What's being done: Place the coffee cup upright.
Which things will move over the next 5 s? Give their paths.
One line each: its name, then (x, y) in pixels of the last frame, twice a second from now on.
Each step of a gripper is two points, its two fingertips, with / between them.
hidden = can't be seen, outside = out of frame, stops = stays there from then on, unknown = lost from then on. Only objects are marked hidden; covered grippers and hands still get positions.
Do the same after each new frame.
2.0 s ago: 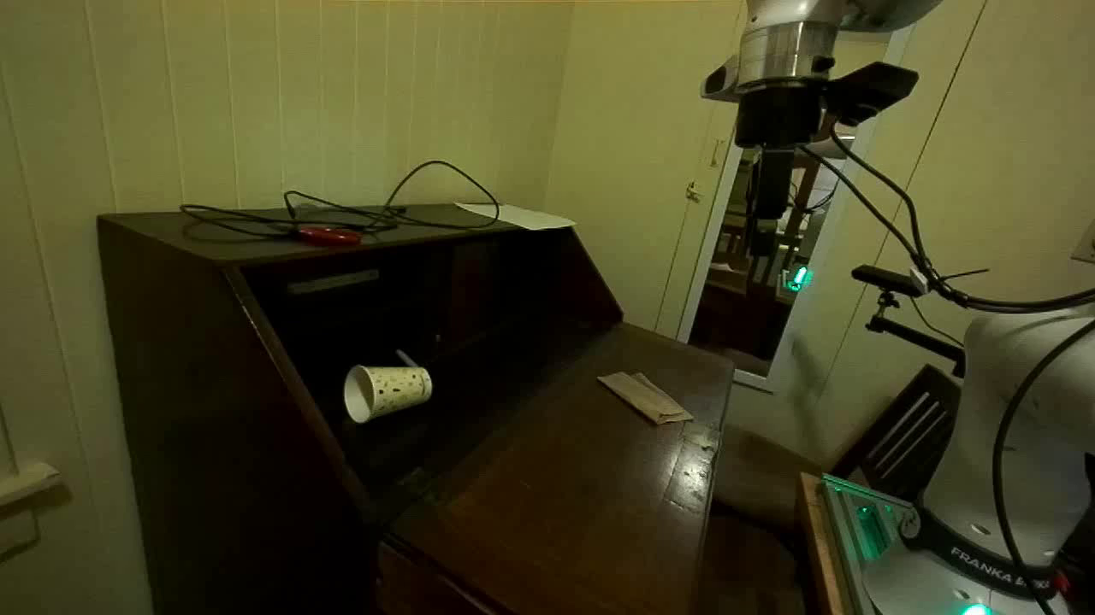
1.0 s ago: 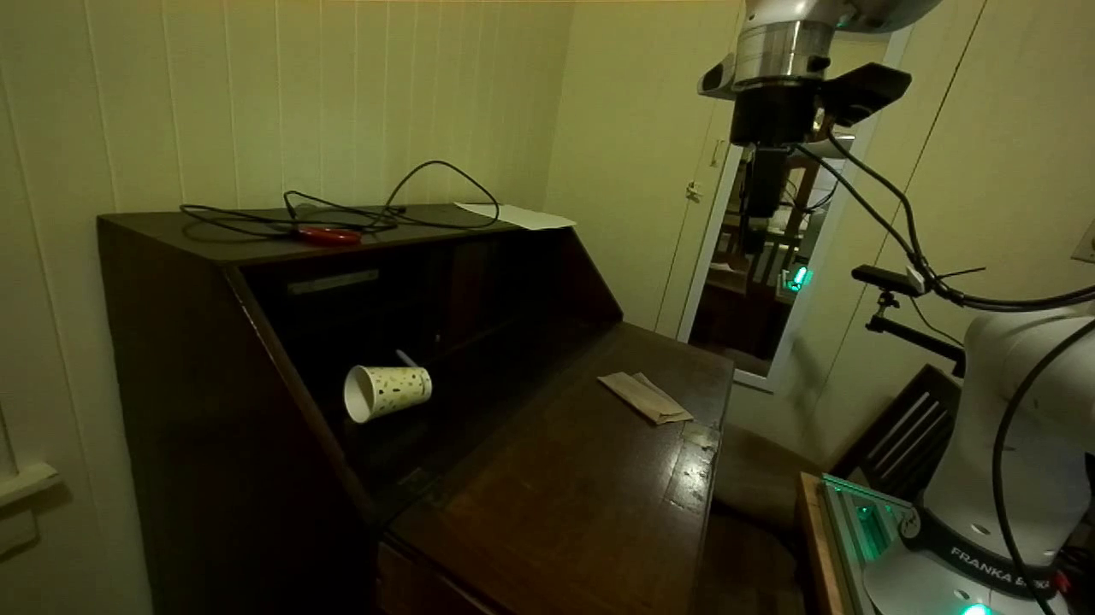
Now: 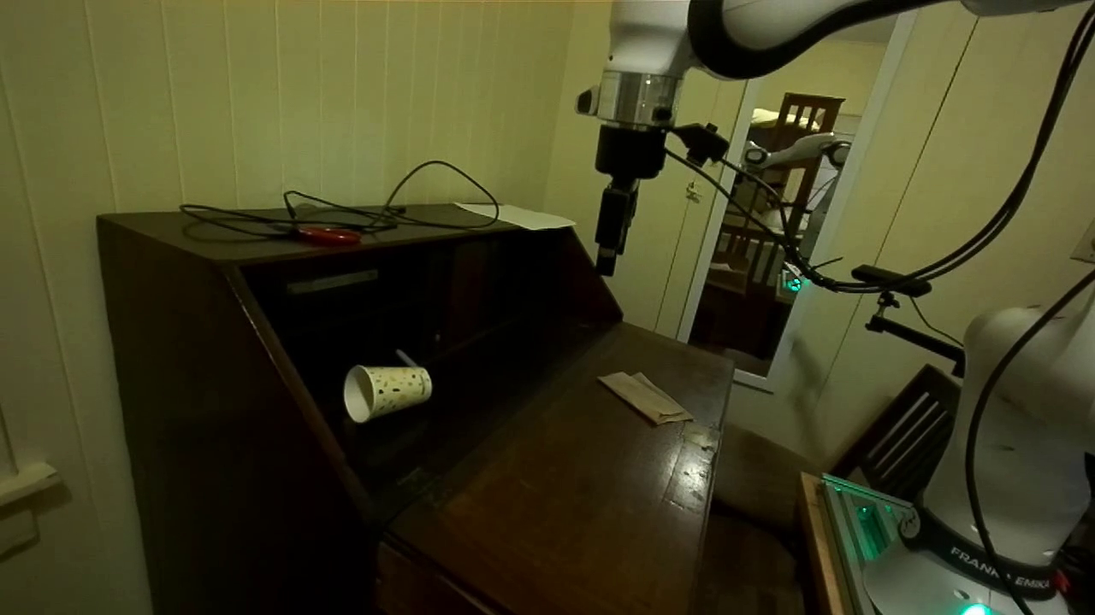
gripper: (615, 252)/(603, 272) (610, 251)/(595, 271) (536, 277)/(511, 303) (470, 293)/(445, 324) (472, 292)/(448, 322) (496, 300)/(464, 332) (499, 304)/(465, 337) (496, 311)/(461, 344) (473, 322)/(429, 356) (459, 322)/(415, 356) (446, 334)/(397, 362)

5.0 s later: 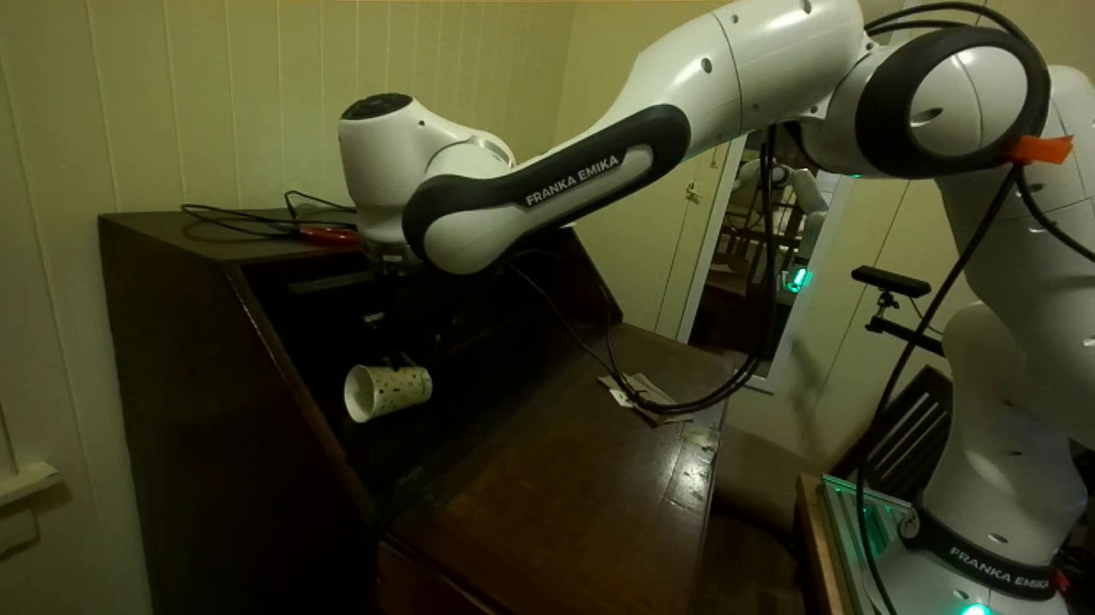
patterned white paper cup: (388, 391) (388, 391) (388, 391) (390, 391) (390, 388) (355, 366) (337, 359) (359, 397) (370, 368) (427, 354) (448, 349)
gripper: (446, 334)/(397, 362) (419, 332)/(369, 357) (386, 345)/(333, 368) (400, 369)/(348, 393) (413, 376)/(388, 389) (379, 362)/(377, 362) (361, 366)/(359, 367) (392, 409)/(390, 409) (391, 392)/(389, 391) (450, 379)/(449, 377) (469, 371)/(468, 369)

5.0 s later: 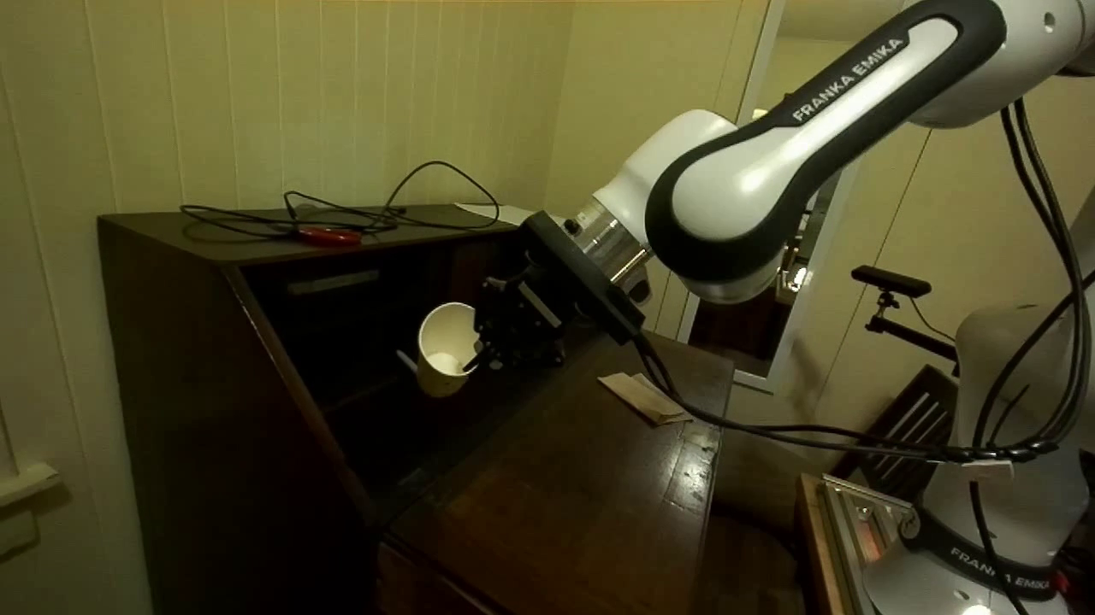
patterned white paper cup: (448, 349) (461, 246) (508, 291) (508, 314) (501, 331) (492, 350) (481, 373) (462, 384) (425, 389) (395, 390) (385, 401)
gripper: (469, 371)/(468, 369) (478, 252)/(476, 250) (534, 289)/(533, 287) (533, 299)/(532, 298) (530, 294)/(530, 293) (507, 341)/(506, 340) (488, 366)/(487, 365) (476, 374)/(475, 373) (435, 384)/(434, 383) (404, 384)/(403, 383) (402, 392)/(390, 377)

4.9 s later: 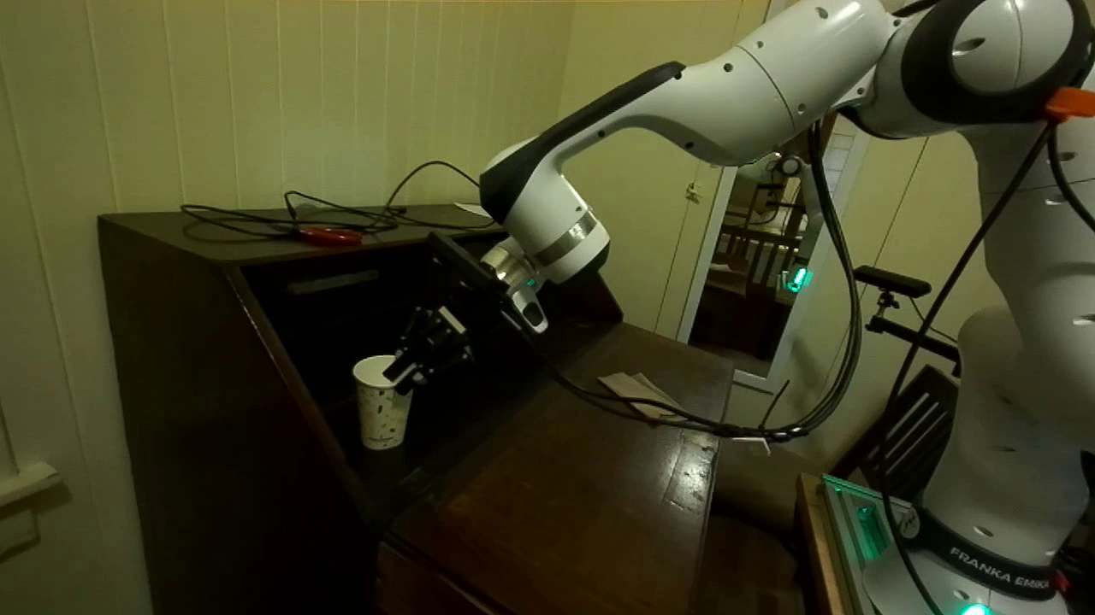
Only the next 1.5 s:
gripper: (401, 391)/(391, 379) (419, 384)/(395, 350) (489, 367)/(465, 328) (627, 428)/(573, 402)

